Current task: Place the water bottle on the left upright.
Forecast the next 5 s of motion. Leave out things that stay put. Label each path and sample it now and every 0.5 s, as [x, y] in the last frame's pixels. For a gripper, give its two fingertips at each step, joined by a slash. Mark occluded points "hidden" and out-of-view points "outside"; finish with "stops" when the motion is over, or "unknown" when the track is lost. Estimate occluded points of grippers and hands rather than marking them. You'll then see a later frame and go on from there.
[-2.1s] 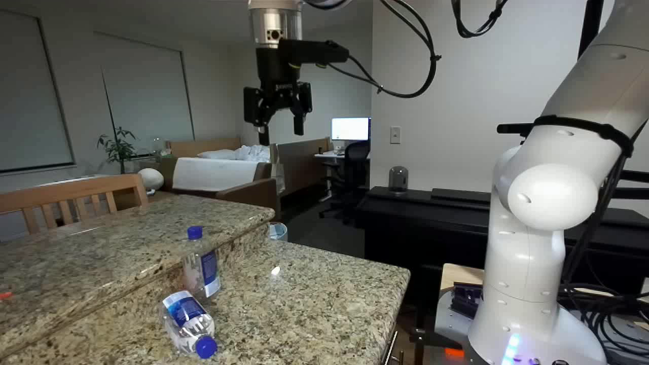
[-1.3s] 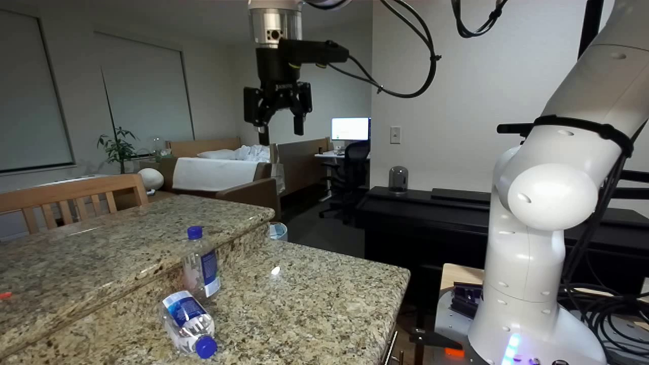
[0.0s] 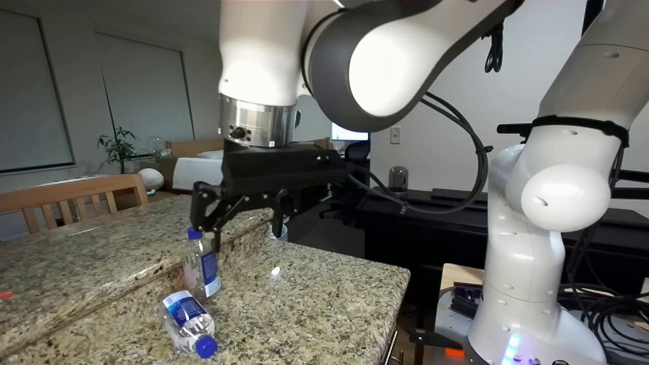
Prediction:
gripper: [274, 234]/[218, 246] [275, 240]/[219, 253] [279, 281]/[227, 311] [278, 297]/[229, 328] [267, 307]/[215, 337] [268, 306]/[217, 334] [263, 306]/[217, 331] [238, 319]/[190, 349] [229, 322]/[180, 350] stops

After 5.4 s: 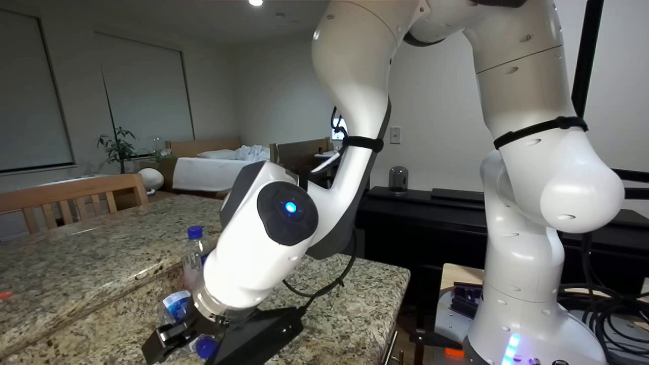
Fiji water bottle with blue cap: [187, 322] [187, 322] [187, 322] [183, 321] [180, 320] [178, 319] hidden hidden hidden [173, 274] [176, 280]
gripper: [214, 324]/[162, 354] [218, 339]/outside [216, 347]/outside [200, 349]/[178, 361] [190, 357]/[186, 360] [180, 346]/[175, 349] [173, 330]/[168, 332] [170, 315]/[165, 317] [166, 277]/[161, 278] [174, 261]/[169, 261] [185, 254]/[181, 255]

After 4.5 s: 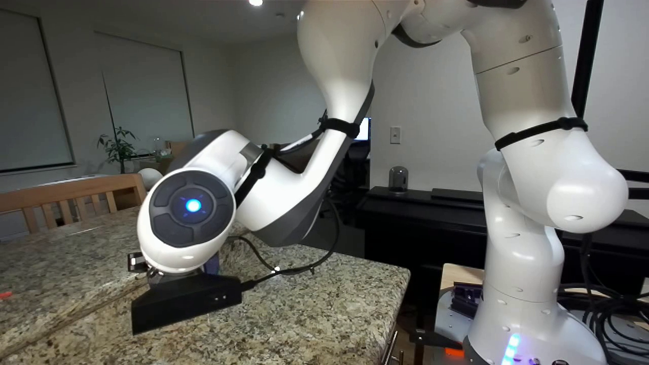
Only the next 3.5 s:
gripper: [173, 261]/[168, 262] [185, 255]/[180, 255] [176, 262]/[171, 262] [195, 303]/[190, 305] [253, 350]/[248, 353] [276, 323]/[273, 327] [282, 218]/[275, 227] [291, 189]/[269, 209]

